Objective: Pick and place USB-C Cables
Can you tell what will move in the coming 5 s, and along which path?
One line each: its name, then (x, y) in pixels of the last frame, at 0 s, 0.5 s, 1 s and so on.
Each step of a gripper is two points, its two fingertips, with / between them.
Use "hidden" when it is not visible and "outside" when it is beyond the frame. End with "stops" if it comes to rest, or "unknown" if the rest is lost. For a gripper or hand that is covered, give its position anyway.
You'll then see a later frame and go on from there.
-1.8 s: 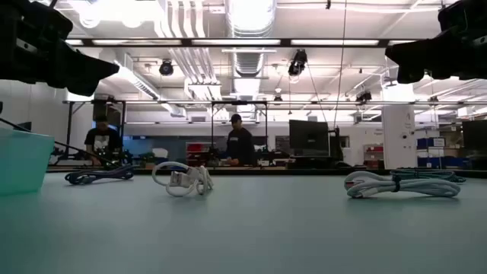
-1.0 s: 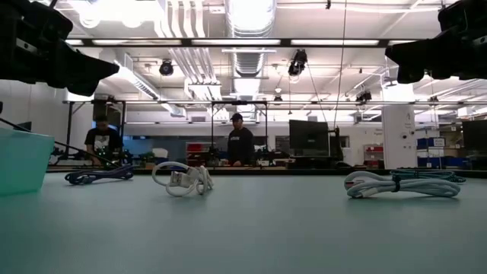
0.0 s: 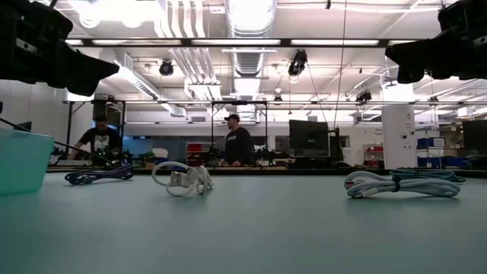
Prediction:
robot's left gripper: (117, 76)/(116, 76) (117, 76)/(116, 76) (117, 76)/(116, 76) (117, 24)/(117, 24) (117, 20)/(117, 20) (127, 36)/(127, 35) (139, 61)/(139, 61) (145, 74)/(145, 74) (129, 98)/(130, 98) (101, 125)/(102, 125) (101, 141)/(101, 141)
robot's right gripper: (388, 56)/(385, 57) (388, 56)/(385, 57) (388, 56)/(385, 57) (388, 55)/(385, 57) (389, 33)/(386, 35) (395, 10)/(391, 12) (393, 10)/(391, 12) (392, 12)/(389, 13) stops

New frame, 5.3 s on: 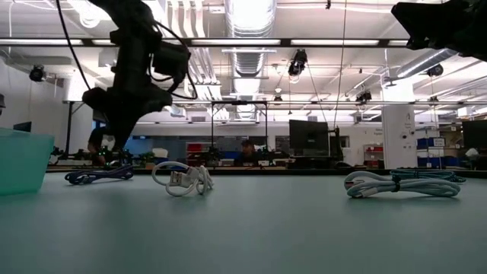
navy blue bundled cable: (99, 175) (99, 175) (99, 175) (99, 175) (99, 175) (99, 175) (99, 175) (99, 175) (97, 175) (103, 173) (123, 149)
robot's left gripper: (119, 143)/(119, 143) (113, 150)/(114, 150) (110, 149)/(121, 151) (100, 160)/(111, 164) (102, 168)/(114, 171) (103, 168)/(115, 171) (96, 175)/(109, 179) (98, 176)/(109, 179) (104, 177)/(106, 178) (110, 175)/(112, 176) (131, 149)/(133, 149)

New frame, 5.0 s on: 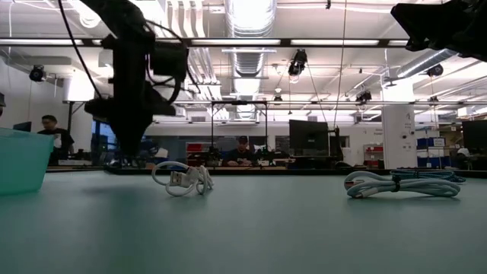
navy blue bundled cable: (123, 152) (129, 105) (111, 63) (49, 45) (7, 54) (4, 70) (7, 88) (7, 97) (6, 103) (5, 109) (5, 126)
robot's left gripper: (129, 152)/(131, 152) (139, 107)/(141, 107) (127, 66)/(129, 65) (38, 37)/(42, 36) outside outside outside outside outside outside outside

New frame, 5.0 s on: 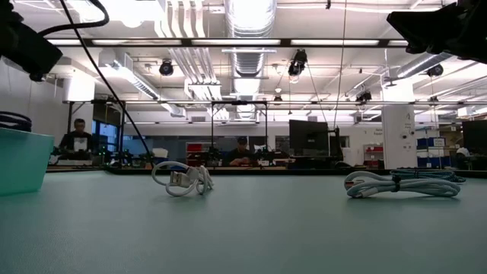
robot's left gripper: outside outside outside outside outside outside outside outside outside outside (109, 23)/(108, 1)
robot's right gripper: (385, 22)/(383, 23) (385, 22)/(383, 23) (385, 23)/(383, 24) (385, 23)/(383, 24) (384, 23)/(383, 25) (384, 24)/(383, 25) (384, 24)/(383, 25) (384, 24)/(382, 25) (384, 24)/(383, 25) (384, 24)/(383, 25) (378, 33)/(376, 35)

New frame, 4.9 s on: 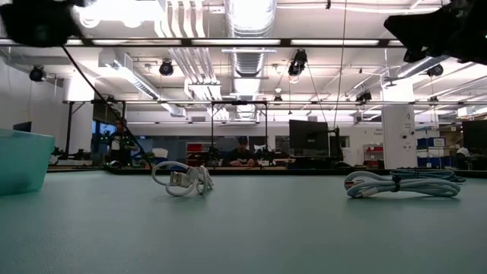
robot's left gripper: (85, 33)/(87, 9) (148, 22)/(151, 12) (197, 18)/(203, 15) (204, 34)/(211, 34) stops
robot's right gripper: (381, 28)/(379, 30) (372, 33)/(371, 37) (359, 35)/(358, 39) (342, 40)/(341, 43) (331, 69)/(332, 71) (340, 103)/(341, 105) (370, 147)/(372, 148) (396, 165)/(398, 164) (391, 170)/(398, 167) (393, 182)/(401, 178) (393, 182)/(394, 182)

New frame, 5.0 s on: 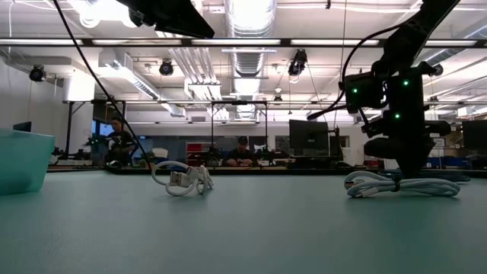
teal braided cable: (425, 177) (386, 147) (346, 117) (311, 88) (295, 58) (293, 39) (294, 32) stops
robot's left gripper: (204, 34)/(211, 33) (204, 34)/(211, 33) (212, 27)/(219, 22) (216, 18)/(223, 11) (231, 12)/(238, 4) (258, 18)/(266, 8) (276, 10)/outside (286, 11)/outside (291, 8)/outside (298, 5)/(299, 3) (299, 4)/(299, 3)
robot's right gripper: (393, 182)/(394, 182) (387, 175)/(387, 175) (333, 124)/(333, 124) (294, 70)/(294, 70) (282, 39)/(282, 40) (282, 15)/(282, 16) (285, 7)/(285, 7) (284, 7)/(284, 7) (284, 7)/(284, 8) (284, 7)/(284, 8) (286, 5)/(281, 13)

